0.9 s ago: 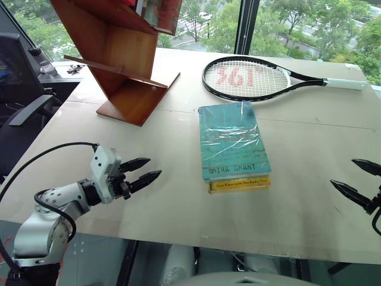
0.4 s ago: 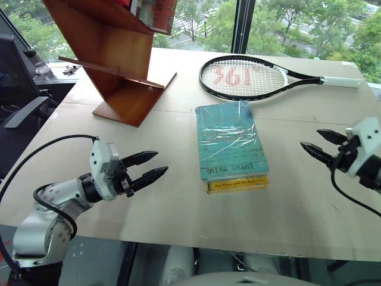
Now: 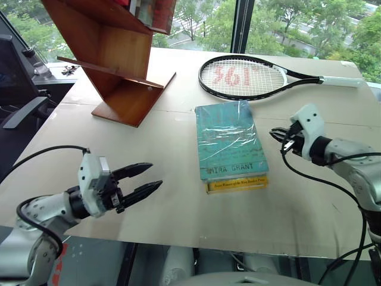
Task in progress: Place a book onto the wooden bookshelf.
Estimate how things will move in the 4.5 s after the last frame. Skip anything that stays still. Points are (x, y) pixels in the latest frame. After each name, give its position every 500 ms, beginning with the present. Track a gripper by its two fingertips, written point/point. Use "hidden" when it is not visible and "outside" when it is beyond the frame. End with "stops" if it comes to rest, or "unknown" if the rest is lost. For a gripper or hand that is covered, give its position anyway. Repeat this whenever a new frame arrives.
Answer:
teal plastic-wrapped book: (229, 141) (214, 139) (212, 138) (214, 138) (216, 136) (208, 74) (151, 52) (124, 53) (110, 59) (110, 59)
left gripper: (153, 164)/(163, 181) (141, 165)/(152, 181) (158, 151)/(158, 158) (191, 139)/(187, 146) (201, 139)/(197, 145) (186, 100)/(183, 106) (127, 53)/(125, 63) (118, 43)/(116, 55) (78, 41)/(84, 66) (104, 107)/(120, 127)
right gripper: (272, 129)/(269, 132) (245, 134)/(244, 138) (278, 142)/(270, 162) (294, 154)/(281, 184) (301, 158)/(284, 190) (303, 136)/(286, 165) (292, 119)/(276, 148) (289, 118)/(272, 148) (284, 118)/(268, 149) (281, 108)/(266, 142)

